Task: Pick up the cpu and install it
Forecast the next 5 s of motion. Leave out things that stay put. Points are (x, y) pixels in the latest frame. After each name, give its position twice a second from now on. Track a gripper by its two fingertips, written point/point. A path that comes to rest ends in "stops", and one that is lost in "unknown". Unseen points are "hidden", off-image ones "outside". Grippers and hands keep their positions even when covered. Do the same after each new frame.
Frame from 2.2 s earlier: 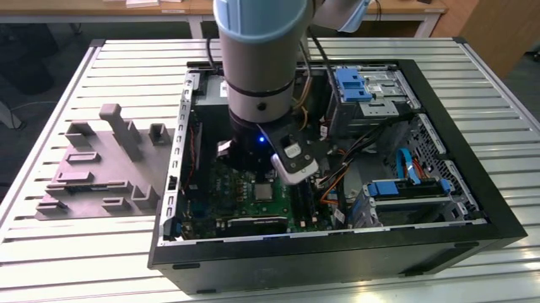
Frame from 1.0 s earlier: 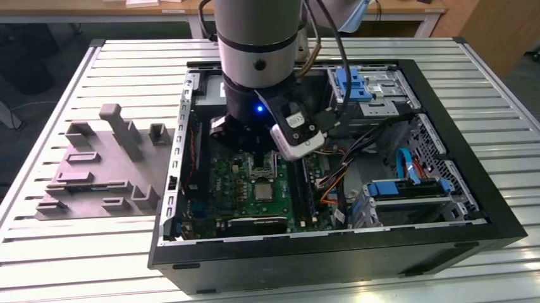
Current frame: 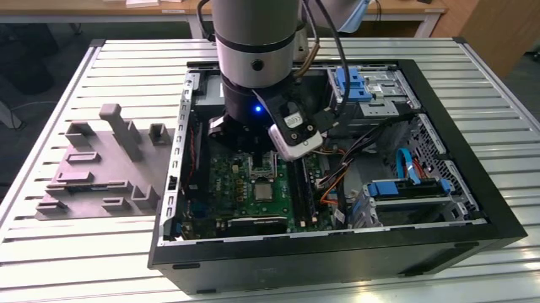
gripper: (260, 164)/(260, 164) (260, 164)/(260, 164) (260, 161)/(260, 162) (260, 157)/(259, 157) (258, 153)/(258, 153) (252, 132)/(252, 132) (245, 99)/(245, 99) (243, 79)/(242, 79) (242, 75)/(242, 75) stops

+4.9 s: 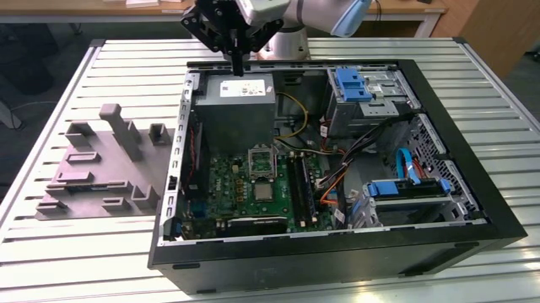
gripper: (240, 75)/(240, 75) (240, 75)/(240, 75) (239, 64)/(239, 64) (239, 65)/(239, 65) (242, 73)/(241, 73) (242, 75)/(242, 75) (242, 75)/(241, 75) (241, 75)/(241, 75) (242, 78)/(241, 78) (248, 81)/(247, 81) (252, 82)/(251, 82)

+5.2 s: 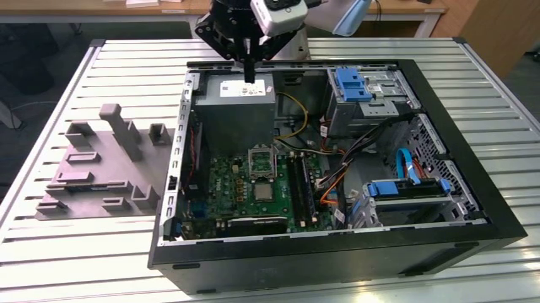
gripper: (252, 82)/(251, 82) (251, 82)/(251, 82) (251, 82)/(250, 82) (250, 75)/(250, 75) (250, 71)/(250, 71) (245, 74)/(245, 74) (242, 75)/(242, 75) (242, 75)/(242, 75) (242, 75)/(242, 75) (242, 75)/(241, 75) (242, 84)/(242, 84)

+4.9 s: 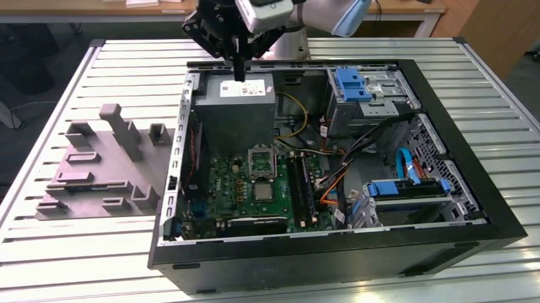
gripper: (242, 81)/(242, 81) (245, 91)/(244, 91) (253, 95)/(253, 95) (262, 99)/(262, 99) (271, 103)/(271, 103) (279, 107)/(279, 107) (286, 111)/(285, 111) (285, 114)/(285, 114) (285, 118)/(285, 118) (284, 122)/(284, 122) (284, 128)/(284, 128)

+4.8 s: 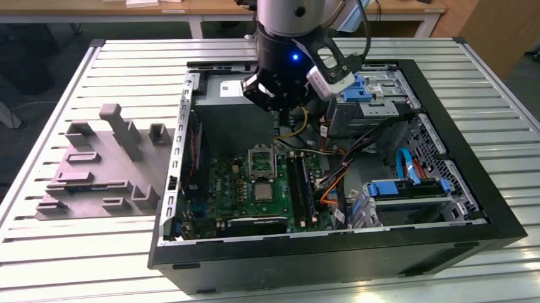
gripper: (284, 124)/(284, 124) (285, 134)/(285, 134) (285, 139)/(285, 139) (285, 140)/(285, 140) (284, 141)/(284, 142) (284, 143)/(284, 143) (283, 144)/(283, 144) stops

